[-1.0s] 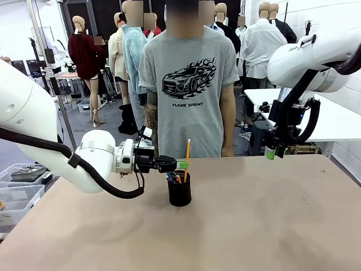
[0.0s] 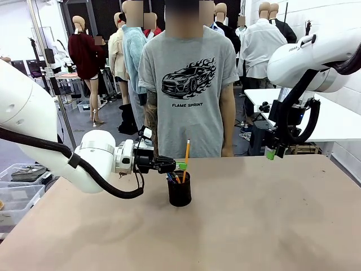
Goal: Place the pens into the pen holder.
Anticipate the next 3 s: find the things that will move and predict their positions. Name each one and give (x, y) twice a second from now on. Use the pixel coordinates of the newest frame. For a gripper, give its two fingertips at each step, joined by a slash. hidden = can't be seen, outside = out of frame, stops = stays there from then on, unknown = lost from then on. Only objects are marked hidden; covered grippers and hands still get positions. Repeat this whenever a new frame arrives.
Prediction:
orange pencil: (186, 164) (185, 174) (185, 177) stops
robot's left gripper: (186, 167)/(186, 166) (187, 168)/(186, 165) (186, 167)/(185, 164) (165, 145)/(163, 142) (126, 141)/(123, 137) (91, 162)/(86, 159) (76, 171)/(72, 167)

